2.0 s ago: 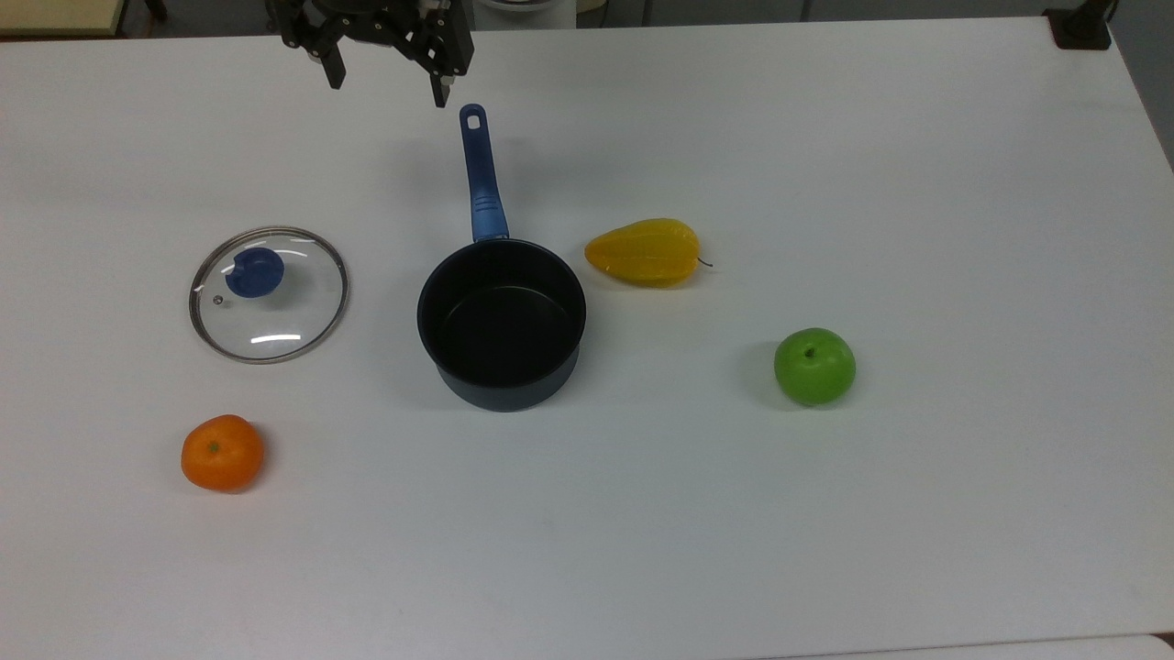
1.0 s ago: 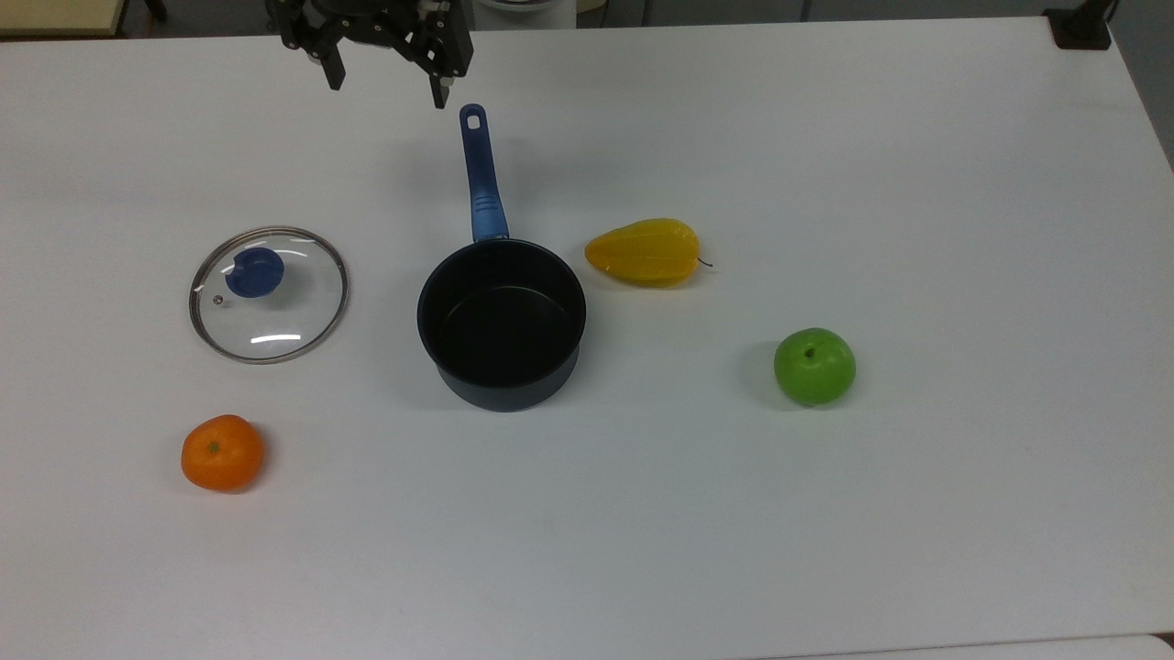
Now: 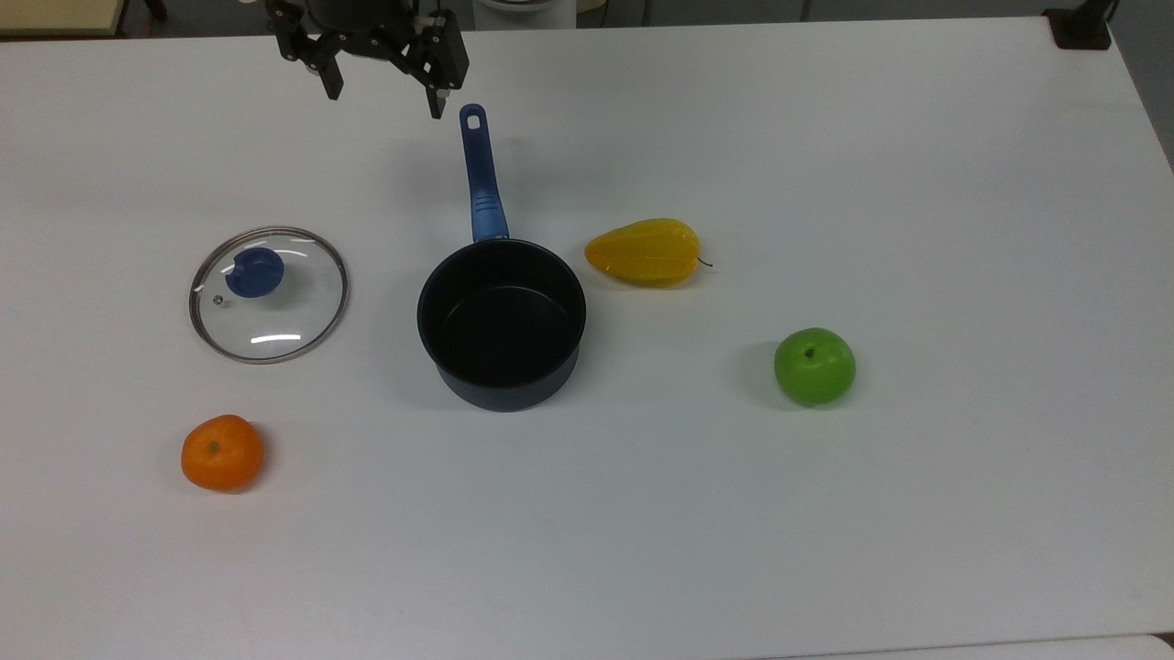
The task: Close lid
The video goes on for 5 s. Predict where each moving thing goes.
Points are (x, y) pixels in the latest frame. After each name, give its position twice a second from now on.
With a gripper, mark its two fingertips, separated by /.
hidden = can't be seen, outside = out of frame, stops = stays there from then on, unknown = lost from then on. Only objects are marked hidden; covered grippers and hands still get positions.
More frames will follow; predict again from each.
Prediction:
gripper: (340, 92)/(434, 110) (318, 87)/(414, 104) (305, 90)/(400, 105) (183, 108)/(272, 129) (141, 131)/(225, 154) (132, 171)/(213, 195) (184, 242)/(262, 260) (192, 252)/(271, 269) (210, 260)/(286, 275) (216, 263)/(283, 276) (222, 265)/(279, 276)

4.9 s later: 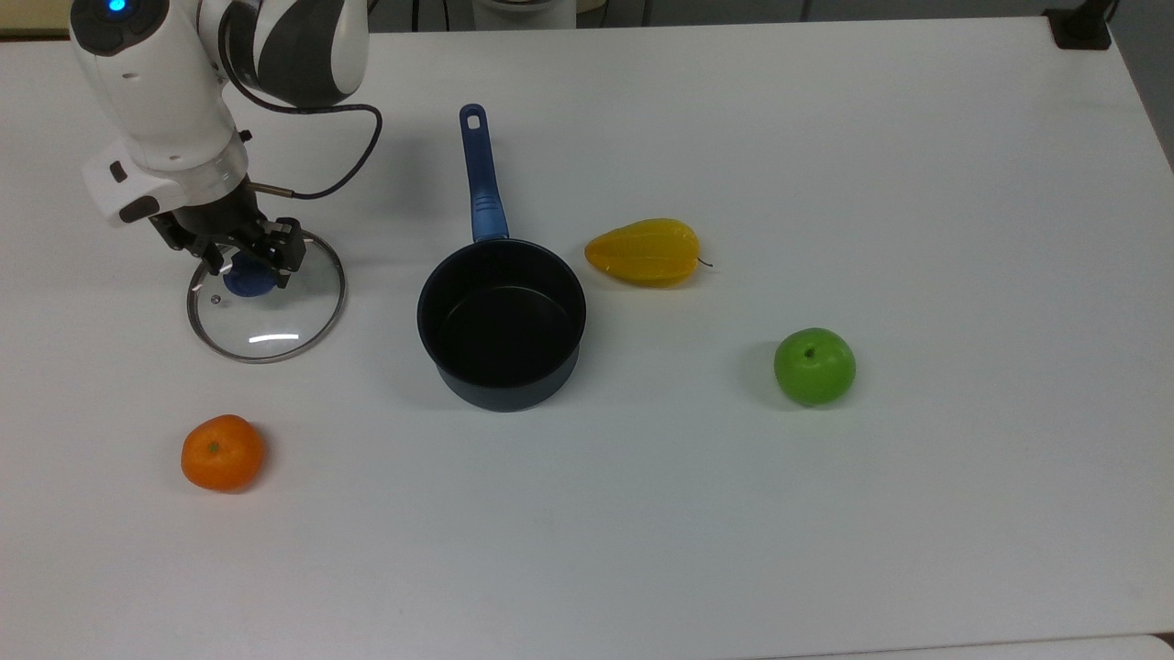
glass lid with blue knob: (266, 295) (252, 284) (244, 259) (296, 248) (416, 265) (480, 282) (491, 303) (499, 311) stops
gripper: (219, 264)/(282, 276) (218, 264)/(268, 274) (196, 228)/(249, 239) (240, 212)/(297, 220) (379, 238)/(438, 241) (455, 254)/(513, 253) (453, 281)/(510, 280) (473, 286)/(529, 284) (471, 290)/(531, 287) (433, 262)/(525, 265) (351, 150)/(445, 170)

